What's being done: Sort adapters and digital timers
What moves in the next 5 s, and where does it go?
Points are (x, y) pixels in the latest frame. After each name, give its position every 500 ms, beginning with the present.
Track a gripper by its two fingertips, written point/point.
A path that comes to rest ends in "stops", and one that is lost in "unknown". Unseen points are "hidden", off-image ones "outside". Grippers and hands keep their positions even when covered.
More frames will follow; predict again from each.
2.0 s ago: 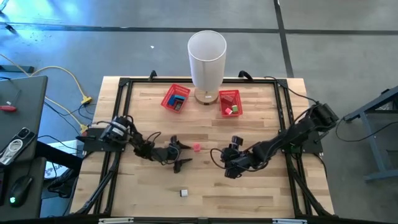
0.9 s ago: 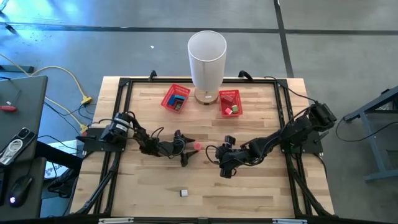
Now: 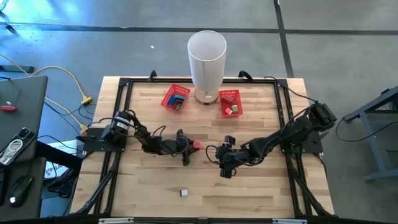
small pink digital timer: (197, 145) (198, 156) (194, 167) (195, 167) (195, 167) (193, 170) (197, 169) (201, 169) (203, 168) stops
robot's left gripper: (198, 143)/(199, 148) (200, 157)/(200, 161) (195, 170)/(194, 172) (196, 171)/(194, 173) (196, 171)/(194, 173) (194, 173)/(192, 175) (197, 176)/(195, 177) (201, 172)/(199, 174) stops
robot's right gripper: (215, 161)/(216, 153) (213, 161)/(215, 153) (205, 172)/(203, 163) (203, 174)/(201, 165) (201, 167)/(200, 158) (204, 173)/(201, 160) (206, 178)/(202, 161) (206, 176)/(202, 161) (204, 179)/(199, 164) (203, 178)/(199, 166) (203, 175)/(201, 169)

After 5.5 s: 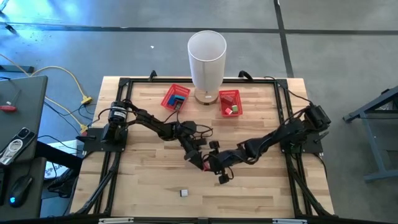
small pink digital timer: (206, 166) (208, 164) (208, 164) (208, 164) (208, 164) (208, 164) (221, 166) (226, 162) (220, 164) (221, 161) (215, 156)
robot's left gripper: (205, 166)/(205, 167) (207, 164)/(207, 165) (208, 164)/(208, 165) (209, 163)/(208, 164) (208, 163)/(208, 165) (211, 160)/(209, 163) (216, 152)/(213, 157) (210, 141)/(207, 150) (207, 149)/(204, 159) (207, 149)/(205, 159) (204, 141)/(204, 153)
robot's right gripper: (205, 171)/(204, 165) (207, 169)/(206, 163) (207, 166)/(206, 160) (207, 166)/(206, 160) (207, 166)/(206, 160) (207, 166)/(206, 160) (220, 164)/(220, 158) (226, 164)/(228, 158) (222, 164)/(224, 158) (220, 163)/(220, 156) (216, 160)/(214, 153)

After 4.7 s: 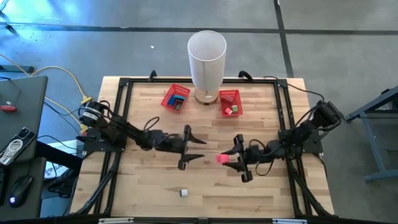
small pink digital timer: (222, 159) (212, 155) (211, 153) (210, 149) (209, 148) (210, 150) (210, 151) (210, 151) (210, 152) (210, 150) (209, 149)
robot's right gripper: (223, 163)/(221, 156) (214, 161)/(212, 153) (212, 157)/(211, 149) (210, 153)/(209, 146) stops

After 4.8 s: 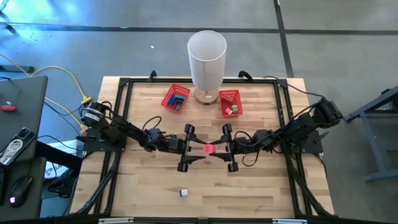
small pink digital timer: (210, 149) (208, 149) (208, 148) (208, 149) (208, 149) (209, 147) (207, 144) (205, 141) (205, 139) (207, 137) (209, 136)
robot's left gripper: (209, 142)/(207, 154) (209, 140)/(208, 153) (210, 140)/(208, 152) (210, 143)/(209, 151) (209, 146)/(209, 154) (209, 149)/(208, 156) (200, 139)/(201, 145) (203, 139)/(204, 145) (205, 136)/(207, 142) (207, 135)/(209, 140) (208, 133)/(210, 138)
robot's right gripper: (208, 152)/(207, 145) (208, 154)/(207, 146) (208, 153)/(207, 146) (208, 153)/(207, 146) (207, 157)/(206, 144) (209, 157)/(212, 141) (210, 148)/(214, 136) (206, 150)/(210, 138) (206, 146)/(211, 135) (204, 142)/(209, 131) (203, 138)/(208, 129)

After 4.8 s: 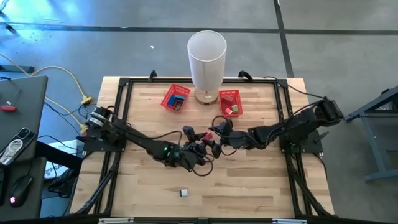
small pink digital timer: (208, 136) (209, 134) (209, 134) (214, 129) (219, 123) (225, 117) (229, 107) (231, 104) (229, 105) (227, 105) (226, 106)
robot's left gripper: (208, 133)/(209, 138) (208, 132)/(210, 137) (207, 132)/(210, 139) (207, 134)/(210, 141) (207, 141)/(209, 148) (201, 150)/(203, 157) (202, 153)/(202, 161) stops
robot's right gripper: (203, 140)/(209, 129) (204, 137)/(207, 131) (204, 136)/(207, 131) (207, 132)/(210, 127) (213, 126)/(216, 121) (222, 119)/(226, 115) (232, 104)/(237, 100) (235, 99)/(240, 97) (231, 100)/(236, 98) (226, 103)/(231, 101) (224, 104)/(229, 101)

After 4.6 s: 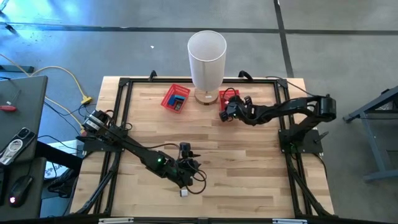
robot's left gripper: (200, 156)/(201, 163) (200, 156)/(201, 163) (200, 155)/(201, 163) (198, 158)/(198, 166) (189, 165)/(189, 173) (174, 171)/(173, 180) (160, 153)/(159, 161) (159, 140)/(158, 148) (160, 159)/(159, 166) (162, 170)/(159, 178) (167, 167)/(163, 181)
robot's right gripper: (226, 104)/(230, 102) (225, 104)/(230, 101) (221, 104)/(228, 101) (217, 106)/(225, 100) (215, 113)/(222, 103) (216, 125)/(221, 115) (216, 135)/(220, 124) stops

